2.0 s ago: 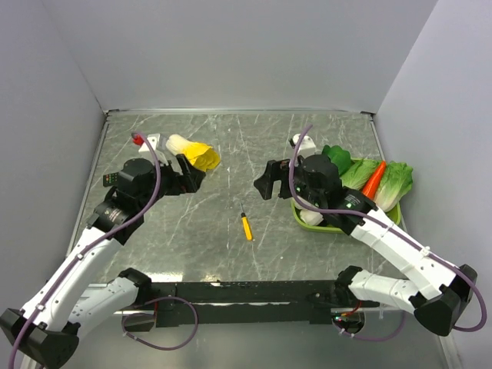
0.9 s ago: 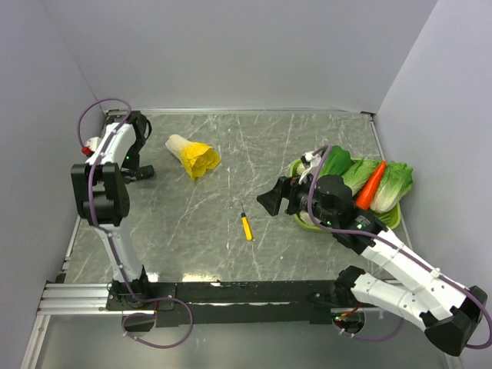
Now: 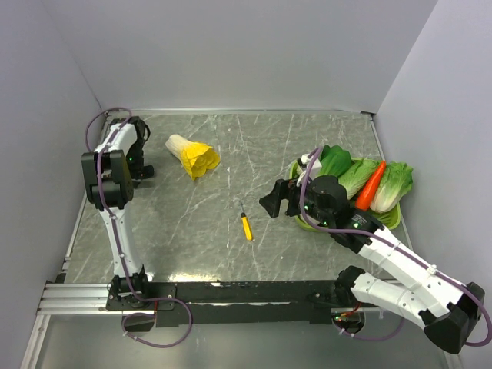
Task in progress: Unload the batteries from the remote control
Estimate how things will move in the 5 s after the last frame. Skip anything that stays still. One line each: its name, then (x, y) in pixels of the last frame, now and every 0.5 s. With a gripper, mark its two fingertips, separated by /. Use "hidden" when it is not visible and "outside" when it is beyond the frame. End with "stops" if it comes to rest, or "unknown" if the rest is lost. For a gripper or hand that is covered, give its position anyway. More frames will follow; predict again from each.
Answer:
black remote control: (128, 175) (131, 190) (180, 176) (207, 175) (212, 179) (217, 181) (221, 189) (222, 197) (219, 203) (216, 211) (213, 217)
robot's left gripper: (135, 187)/(136, 170) (140, 196)/(142, 186) (181, 176)/(184, 167) (211, 189)/(212, 190) (220, 193)/(218, 194) (220, 190)/(219, 192) (205, 175)/(215, 174) (205, 194)/(217, 190) (205, 212)/(218, 207) (207, 220)/(218, 216) (213, 225)/(214, 224)
robot's right gripper: (261, 199)/(282, 194) (262, 197)/(283, 191) (245, 198)/(261, 188) (219, 207)/(228, 198) (207, 212)/(212, 205) (210, 209)/(214, 204) (228, 214)/(235, 204) (235, 219)/(241, 206) (239, 224)/(242, 210) stops

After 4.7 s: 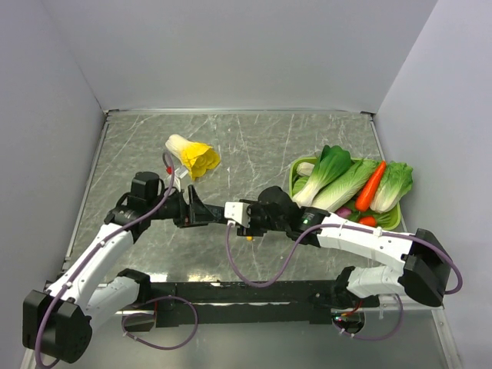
black remote control: (215, 214) (211, 219) (207, 226) stops
robot's left gripper: (208, 222)/(218, 219) (213, 227)/(214, 226) (203, 232)/(205, 231) stops
robot's right gripper: (241, 226)/(242, 211) (241, 228)/(242, 213) (228, 222)/(239, 204) (215, 220)/(228, 214) (212, 220)/(223, 216) (214, 221)/(224, 218) stops

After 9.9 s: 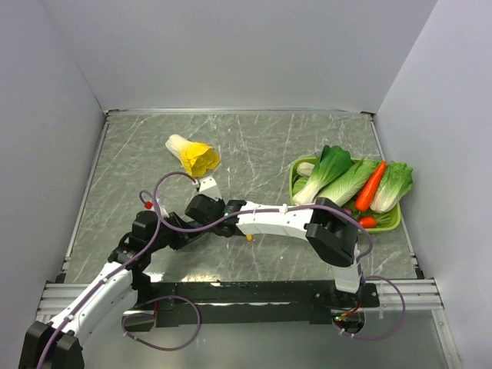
robot's right gripper: (216, 219)/(219, 217) (226, 219)/(229, 218) (222, 213)/(227, 211) (217, 222)/(222, 220) (216, 222)/(221, 219) (215, 218)/(220, 216) stops

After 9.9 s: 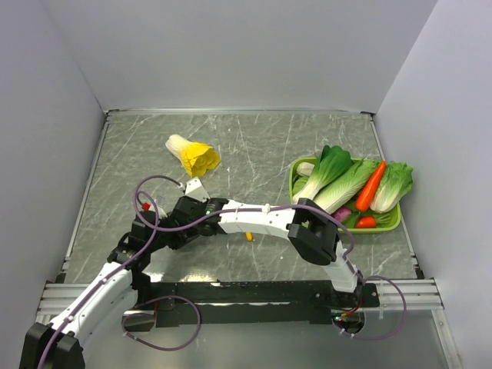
robot's right gripper: (213, 219)/(214, 218) (213, 219)/(215, 218) (214, 219)/(215, 218) (215, 218)/(216, 218) (215, 218)/(216, 218) (216, 218)/(217, 217) (216, 218)/(218, 217) (218, 218)/(219, 218) (233, 218)/(234, 217) (231, 219)/(235, 216) (222, 220)/(230, 216)

